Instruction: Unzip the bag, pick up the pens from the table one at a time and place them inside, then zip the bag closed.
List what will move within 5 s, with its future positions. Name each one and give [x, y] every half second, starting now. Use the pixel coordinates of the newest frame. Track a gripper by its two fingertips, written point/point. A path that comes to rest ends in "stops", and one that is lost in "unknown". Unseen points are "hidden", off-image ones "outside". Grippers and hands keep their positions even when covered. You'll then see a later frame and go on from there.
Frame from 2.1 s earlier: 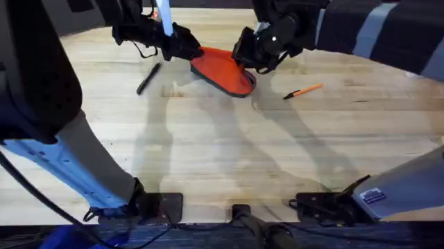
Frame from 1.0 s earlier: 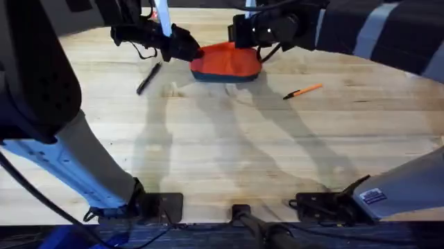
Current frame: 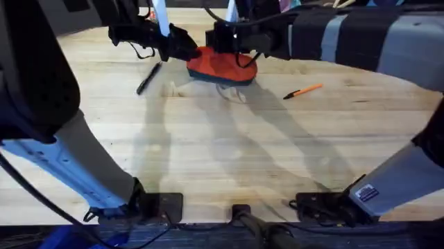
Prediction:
robot's right gripper: [211, 40]/[211, 40] [186, 28]/[186, 28] [196, 38]/[196, 38] [203, 23]/[239, 24] [219, 45]/[254, 57] [218, 44]/[255, 56] [217, 39]/[253, 55] [214, 47]/[246, 64] [212, 53]/[239, 70] [219, 52]/[244, 69] [224, 49]/[242, 63]

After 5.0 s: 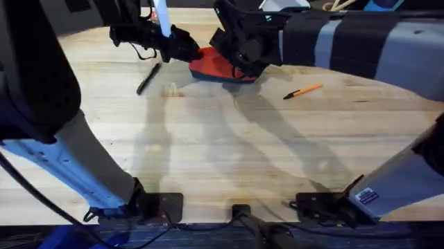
robot's right gripper: [224, 49]/[242, 63] [230, 54]/[239, 62] [236, 58]/[236, 58] [220, 55]/[220, 55] [205, 48]/[205, 48] [196, 50]/[196, 50] [202, 52]/[202, 52] [210, 51]/[210, 51] [196, 52]/[196, 52] [153, 71]/[153, 71] [163, 66]/[163, 66]

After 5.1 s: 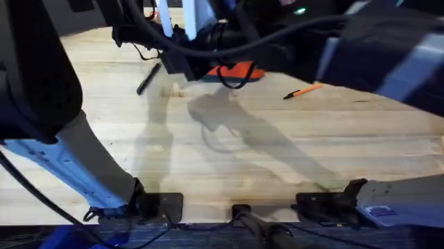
robot's right gripper: [167, 59]/[167, 59] [183, 22]/[221, 8] [205, 15]/[242, 5] [213, 30]/[249, 24] [227, 30]/[264, 44] [225, 42]/[259, 58] [216, 53]/[246, 68] [219, 43]/[245, 58] [223, 47]/[237, 55] [228, 54]/[233, 57] [232, 54]/[233, 54]

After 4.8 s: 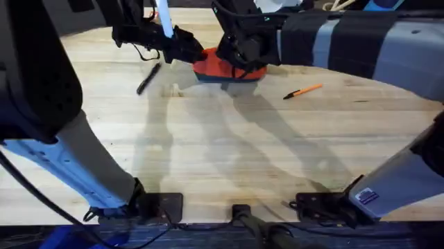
robot's left gripper: [208, 53]/[208, 53] [208, 53]/[208, 53] [206, 53]/[206, 53] [206, 53]/[206, 53] [206, 53]/[206, 53] [206, 53]/[206, 53] [206, 43]/[214, 62] [193, 42]/[205, 59] [181, 33]/[195, 55] [175, 27]/[191, 54] [175, 27]/[191, 54]
robot's right gripper: [231, 55]/[232, 55] [228, 49]/[228, 49] [203, 49]/[203, 49] [199, 47]/[199, 47] [197, 43]/[231, 31] [205, 44]/[239, 31] [205, 47]/[239, 32] [224, 43]/[256, 24] [239, 38]/[262, 18] [243, 33]/[243, 33] [240, 49]/[240, 49]

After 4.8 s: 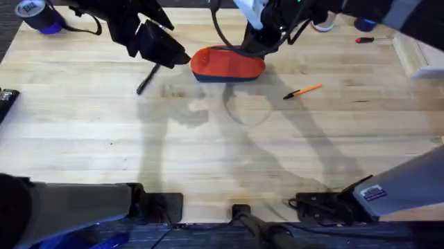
robot's right gripper: [241, 42]/[241, 42] [238, 52]/[238, 52] [234, 50]/[234, 50] [233, 58]/[233, 57] [232, 72]/[239, 45] [233, 85]/[239, 59] [236, 76]/[243, 45] [255, 63]/[277, 37] [287, 39]/[330, 26] [295, 37]/[340, 34] [315, 33]/[358, 51]

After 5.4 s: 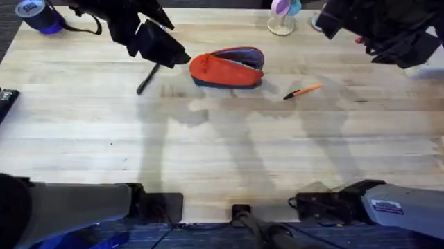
orange pen with black cap: [302, 91] [302, 91] [302, 91] [302, 91] [302, 91] [302, 91] [302, 91] [302, 92] [302, 93] [301, 91] [294, 77]
robot's right gripper: [335, 33]/[377, 55] [320, 50]/[352, 72] [316, 71]/[345, 90] [299, 77]/[325, 95] [300, 81]/[321, 101] [302, 82]/[323, 103] [302, 82]/[323, 102] [303, 85]/[319, 97] [313, 89]/[313, 89] [308, 85]/[309, 85] [300, 55]/[300, 55]

